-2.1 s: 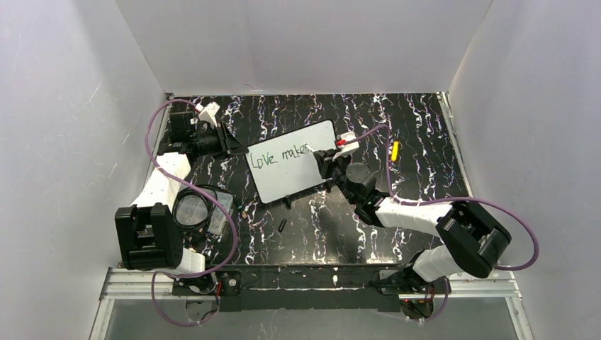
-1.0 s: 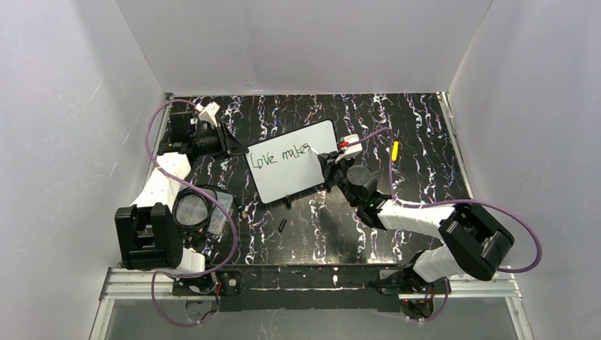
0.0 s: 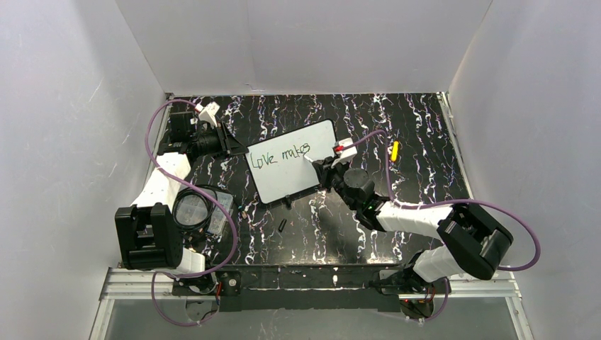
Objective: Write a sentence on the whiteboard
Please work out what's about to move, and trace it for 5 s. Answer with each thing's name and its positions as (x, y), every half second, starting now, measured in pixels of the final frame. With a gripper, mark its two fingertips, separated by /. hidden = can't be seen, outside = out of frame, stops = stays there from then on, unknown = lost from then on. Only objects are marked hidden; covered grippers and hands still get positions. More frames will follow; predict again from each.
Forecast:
white marker pen: (314, 162) (317, 159) (321, 156) (325, 152) (326, 150) (327, 156) (330, 153) stops
robot's right gripper: (315, 161)/(317, 160) (323, 155)/(325, 155) (328, 155)/(330, 154) (326, 150)/(328, 150) (328, 149)/(330, 148) (328, 155)/(330, 155) (332, 152)/(334, 151) (327, 147)/(329, 146) (328, 145)/(330, 145) (330, 148)/(332, 147) (330, 150)/(332, 150)

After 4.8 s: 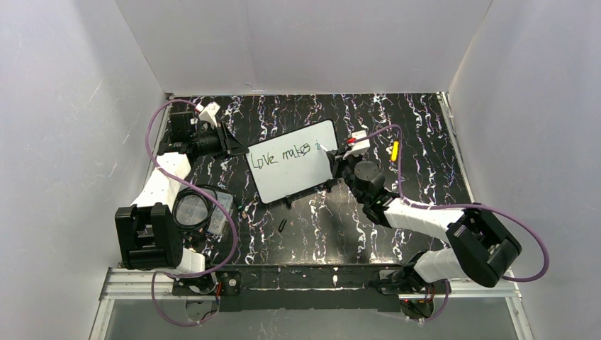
white marker pen: (327, 152) (330, 151) (329, 149) (328, 150) (330, 156) (334, 153) (325, 156) (296, 174) (286, 178) (287, 186) (289, 189)
robot's right gripper: (329, 151)/(331, 150) (332, 149)/(334, 149) (329, 146)/(331, 146) (330, 148)/(332, 148) (332, 154)/(334, 154) (335, 154)/(337, 154) (327, 148)/(329, 147) (292, 176)/(294, 175) (286, 174)/(288, 173) (288, 185)/(290, 183) (288, 185)/(290, 184)

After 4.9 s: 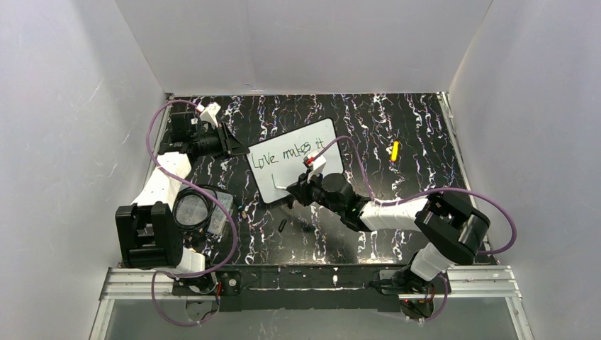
white marker pen: (288, 189) (292, 187) (291, 191) (288, 190) (292, 186) (296, 185) stops
robot's right gripper: (288, 186)/(290, 185) (290, 183)/(291, 182) (293, 188)/(294, 186) (287, 189)/(289, 187) (293, 180)/(294, 179) (294, 182)/(296, 181) (297, 183)/(299, 182) (299, 181)/(301, 180) (296, 182)/(298, 181) stops

